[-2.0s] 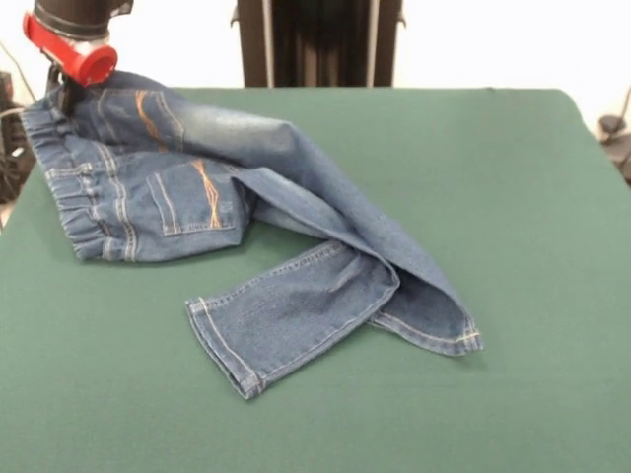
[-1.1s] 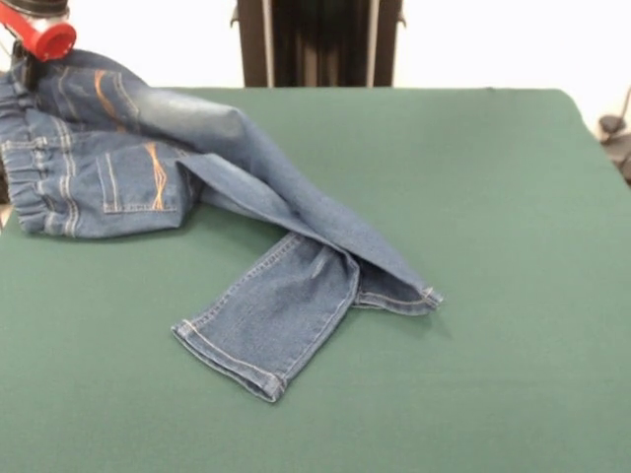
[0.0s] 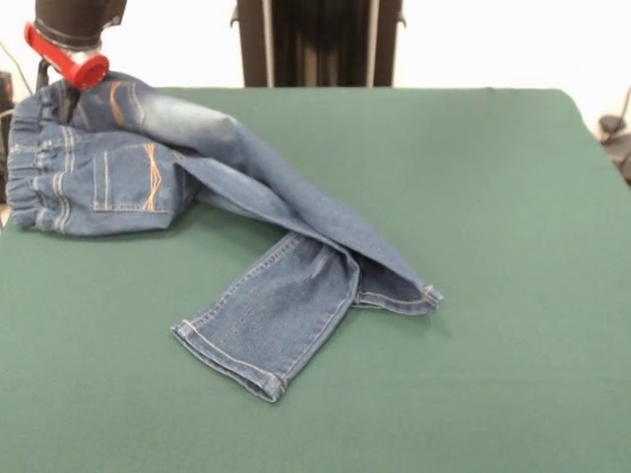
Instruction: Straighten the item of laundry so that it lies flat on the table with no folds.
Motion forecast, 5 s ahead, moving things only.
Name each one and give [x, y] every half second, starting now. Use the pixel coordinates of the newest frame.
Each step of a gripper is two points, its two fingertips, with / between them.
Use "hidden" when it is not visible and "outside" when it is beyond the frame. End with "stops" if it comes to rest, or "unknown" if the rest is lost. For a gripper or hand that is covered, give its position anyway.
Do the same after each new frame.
gripper: [71, 121]/[50, 103] [79, 105]/[57, 86] [82, 77]/[59, 56] [80, 78]/[57, 57] [102, 98]/[80, 76] [116, 116]/[94, 95] [124, 135]/[101, 114] [160, 163]/[138, 142] [190, 192]/[169, 171] [225, 234]/[202, 216] [238, 245]/[215, 227]

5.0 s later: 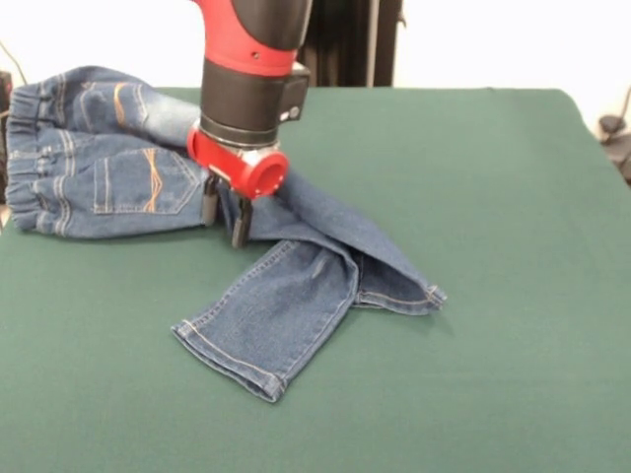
blue jeans: [205, 205] [205, 204] [205, 204] [205, 204] [205, 204] [205, 204] [205, 204] [212, 196] [215, 186] [214, 184] [218, 180]
gripper: [238, 245]/[215, 227] [256, 241]/[229, 224] [278, 209]/[245, 191] [205, 221]/[173, 201] [222, 246]/[188, 226] [320, 270]/[282, 252] [374, 292]/[338, 273] [372, 272]/[347, 248] [360, 246]/[349, 219] [346, 249]/[339, 223] [359, 227]/[352, 200]

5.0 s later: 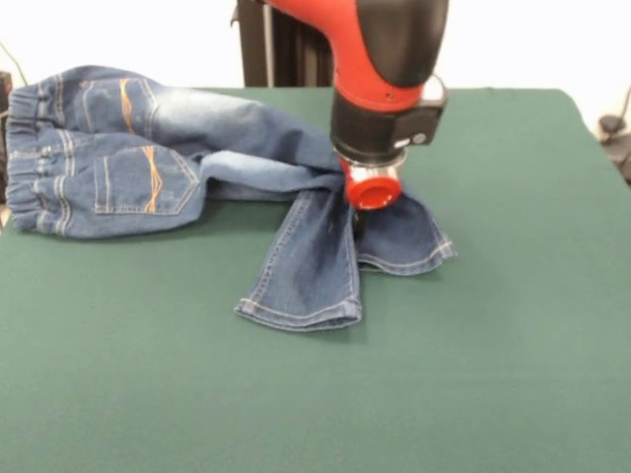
blue jeans: [217, 180] [227, 174] [233, 171] stops
gripper: [356, 231]/[350, 205] [391, 194]/[375, 170] [399, 181]/[376, 163] [304, 202]/[283, 186] [294, 210]/[272, 196] [294, 211]/[273, 197] [313, 205]/[289, 190] [327, 188]/[304, 169] [275, 218]/[254, 197] [289, 230]/[264, 210] [317, 198]/[289, 179]

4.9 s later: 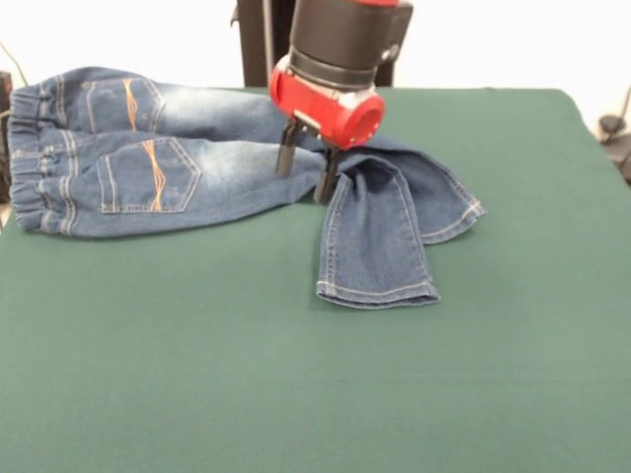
gripper: [317, 196]/[290, 176] [335, 196]/[308, 177] [413, 205]/[385, 188] [438, 218]/[413, 200] [437, 220]/[414, 201] [437, 220]/[415, 200] [436, 217]/[414, 197] [402, 200]/[380, 179] [359, 186]/[339, 165] [369, 185]/[348, 164] [398, 183]/[375, 163]

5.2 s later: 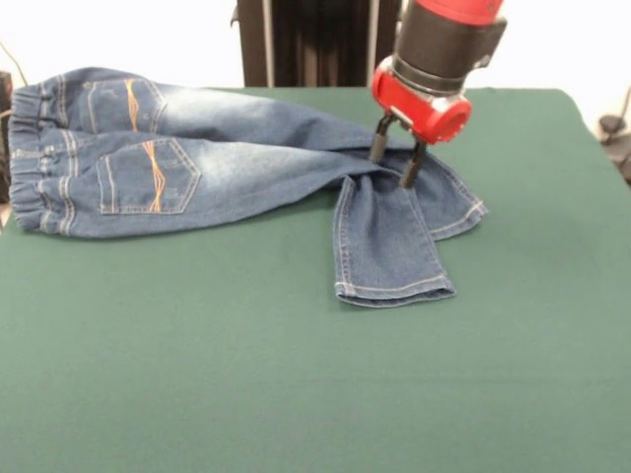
gripper: [402, 184]/[379, 164] [410, 193]/[388, 173] [425, 205]/[405, 184] [432, 209]/[413, 189] [440, 190]/[422, 170] [454, 156]/[436, 138] [429, 182]/[414, 163] [431, 192]/[415, 174] [422, 186]/[420, 184] [421, 181]/[421, 181] [432, 142]/[432, 142]

